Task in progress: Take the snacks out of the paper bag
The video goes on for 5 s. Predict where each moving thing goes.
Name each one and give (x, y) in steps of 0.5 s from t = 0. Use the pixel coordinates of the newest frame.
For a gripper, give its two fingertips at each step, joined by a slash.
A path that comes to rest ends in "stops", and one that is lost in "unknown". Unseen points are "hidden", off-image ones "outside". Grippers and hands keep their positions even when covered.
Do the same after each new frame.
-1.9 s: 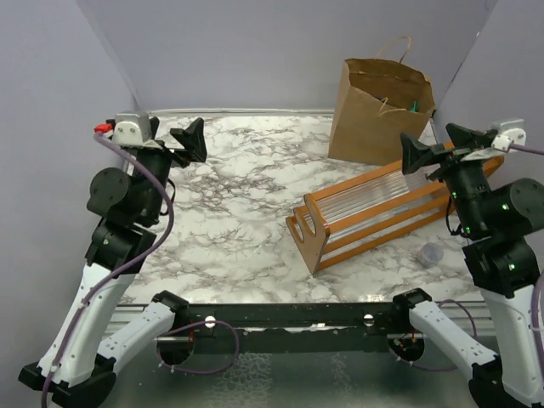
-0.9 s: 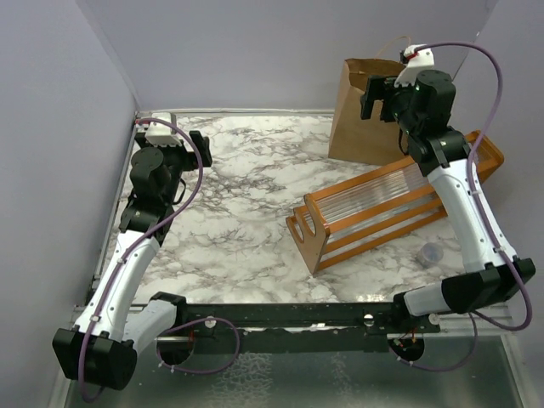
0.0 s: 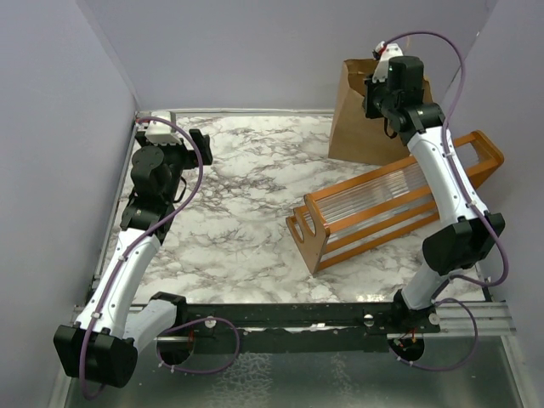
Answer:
brown paper bag: (380, 112) (343, 127) (294, 139) (295, 138) (295, 138) (295, 138) (294, 136) (290, 131) (287, 126) (282, 141) (283, 144)
blue Burts chip bag: hidden (338, 132) (294, 148) (297, 142) (298, 140) (298, 139) (296, 138) (292, 136) (287, 133) (279, 150) (276, 154)
blue and white snack bag: hidden hidden hidden (291, 141) (291, 141) (291, 141) (288, 140) (280, 136) (272, 132) (266, 144) hidden
robot's left gripper: (174, 136)/(207, 135) (184, 146)/(214, 139) (203, 156)/(223, 143) (211, 151)/(228, 137) (243, 138)/(260, 127) (252, 140)/(267, 132) (260, 142)/(266, 138) (266, 117)/(267, 116) (242, 171)/(242, 171) (219, 159)/(239, 152) (249, 150)/(262, 148)
robot's right gripper: (362, 104)/(364, 103) (294, 122)/(296, 121) (243, 148)/(248, 145) (267, 134)/(297, 114) (308, 76)/(339, 68) (307, 80)/(327, 77) (313, 73)/(314, 72) (315, 49)/(316, 48) (281, 84)/(282, 83) (278, 85)/(279, 85) (279, 96)/(280, 96)

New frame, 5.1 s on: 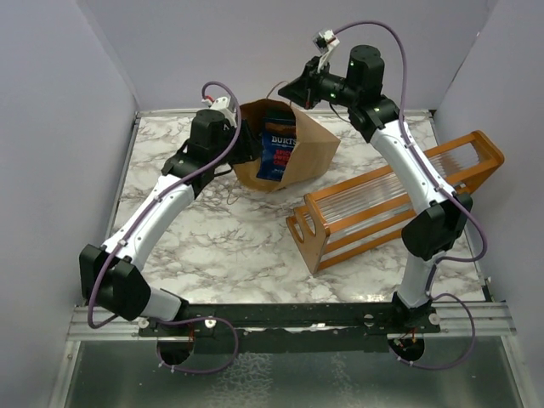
brown paper bag: (283, 145) (288, 147) (288, 142) (291, 136) (298, 122) (292, 124) (292, 125) (291, 129) (286, 143) (282, 161) (282, 160)
blue Burts chip bag: (276, 155) (286, 156) (286, 151) (275, 143) (243, 120) hidden (183, 161) (186, 162) stops
blue and white snack bag: hidden hidden hidden (293, 153) (291, 130) (282, 139) (283, 140) (285, 144) (282, 154) (279, 164) (280, 164)
robot's left gripper: (250, 149)/(262, 147) (260, 155)/(271, 154) (269, 149)/(280, 148) (273, 134)/(273, 134) (243, 122)/(243, 122) (188, 135)/(188, 135) (175, 155)/(175, 155) (178, 151)/(178, 151) (163, 164)/(178, 153) (215, 170)/(232, 165) (280, 182)/(282, 182)
robot's right gripper: (279, 91)/(280, 91) (283, 87)/(284, 86) (283, 81)/(284, 81) (287, 87)/(287, 87) (297, 92)/(297, 92) (305, 87)/(306, 87) (305, 87)/(305, 87) (295, 100)/(295, 99) (268, 124)/(269, 124) (259, 127)/(260, 126) (263, 118)/(263, 117)

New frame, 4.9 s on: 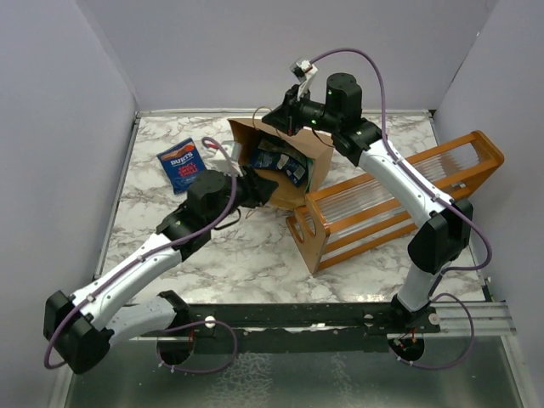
brown paper bag: (282, 161) (283, 160) (282, 159) (281, 158) (279, 161) (277, 157) (283, 144) (288, 137) (284, 135) stops
blue and white snack bag: (280, 164) (281, 166) (280, 168) (280, 168) (278, 168) (277, 164) (276, 148) (260, 133) (211, 142) (184, 163) (179, 161)
robot's left gripper: (268, 181)/(275, 182) (285, 174)/(285, 174) (272, 172)/(279, 170) (268, 169)/(283, 161) (261, 168)/(273, 155) (263, 154)/(264, 153) (267, 138)/(267, 138) (258, 131)/(258, 131) (207, 134)/(207, 134) (173, 153)/(173, 153) (184, 146)/(184, 146)
robot's right gripper: (262, 119)/(263, 119) (266, 110)/(266, 110) (269, 102)/(270, 101) (270, 101)/(270, 101) (270, 101)/(270, 101) (270, 101)/(271, 101) (274, 101)/(275, 101) (279, 104)/(280, 103) (285, 101)/(286, 100) stops

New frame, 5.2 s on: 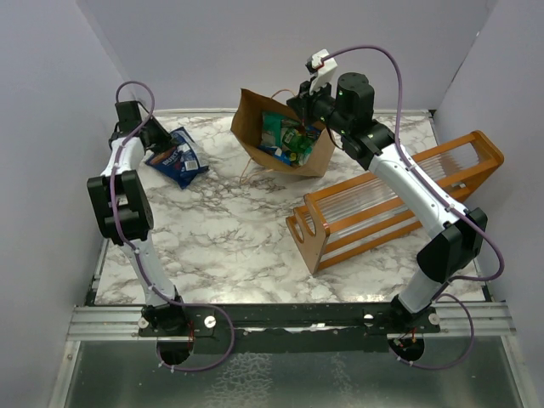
brown paper bag: (283, 133) (282, 136) (279, 146) (276, 160) (277, 170) (276, 167) (275, 167) (275, 167) (275, 165) (275, 163) (276, 161)
small light blue candy packet: (274, 153) (273, 154) (273, 157) (275, 161) (279, 167) (277, 166) hidden hidden hidden hidden (283, 155)
robot's left gripper: (178, 142)/(178, 142) (163, 168)/(173, 160) (190, 164)/(208, 155) (235, 173)/(243, 168) (270, 190)/(272, 189) (282, 178)/(285, 175) (290, 167)/(297, 158) (287, 158)/(297, 144) (295, 145)/(301, 138) (290, 148)/(290, 148) (280, 152)/(280, 152)
robot's right gripper: (287, 101)/(288, 100) (284, 103)/(284, 103) (273, 119)/(273, 118) (262, 131)/(263, 131) (262, 127)/(263, 127) (266, 118)/(266, 118) (266, 118)/(267, 117) (269, 116)/(270, 115) (270, 115)/(271, 115) (275, 110)/(275, 110) (280, 108)/(281, 107)

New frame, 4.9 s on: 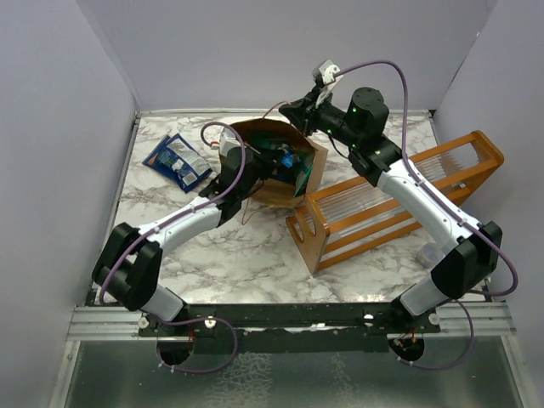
brown paper bag: (275, 162) (280, 155) (277, 161) (277, 161) (279, 152) (279, 152) (278, 154) (276, 162) (275, 171) (271, 175) (285, 159)
small light blue candy packet: (286, 158) (269, 145) (175, 138) hidden (162, 148) (154, 177) (165, 187) hidden (163, 188) (163, 188) hidden
robot's left gripper: (281, 151)/(281, 151) (262, 141)/(262, 141) (180, 139)/(180, 139) (159, 162)/(159, 162) (150, 170)/(150, 170) (158, 171)/(164, 167) (157, 169)/(179, 157) (198, 182)/(219, 174) (213, 208)/(225, 199) (247, 197)/(250, 189) (262, 170)/(264, 163)
robot's right gripper: (279, 108)/(280, 107) (283, 110)/(284, 109) (286, 108)/(287, 107) (287, 107)/(287, 106) (289, 91)/(290, 91) (289, 90)/(290, 90) (283, 103)/(284, 103) (278, 111)/(278, 110) (275, 120)/(275, 120) (276, 120)/(276, 120) (280, 125)/(280, 124)

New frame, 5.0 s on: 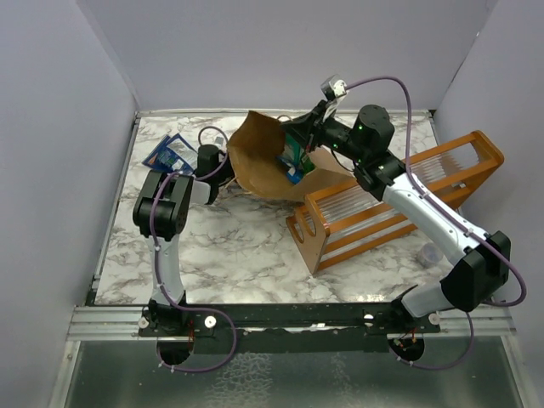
brown paper bag: (285, 159) (287, 153) (278, 178) (280, 178) (268, 179) (260, 182) (264, 187) (266, 178) (275, 158) (279, 129) (287, 125)
robot's left gripper: (262, 169)/(264, 162) (213, 194)/(218, 185) (230, 184)/(236, 181) (272, 195)/(275, 193) (274, 190)/(275, 189) (276, 199)/(277, 198) (269, 202)/(273, 200) (265, 199)/(273, 195) (241, 150)/(263, 146) (236, 158)/(260, 154) (229, 160)/(254, 155)
robot's right gripper: (280, 125)/(280, 124) (272, 133)/(272, 133) (265, 133)/(265, 132) (265, 131)/(265, 130) (260, 123)/(260, 122) (254, 149)/(254, 149) (272, 162)/(272, 161) (273, 154)/(273, 153) (278, 91)/(278, 90) (282, 48)/(283, 47) (273, 69)/(274, 69)

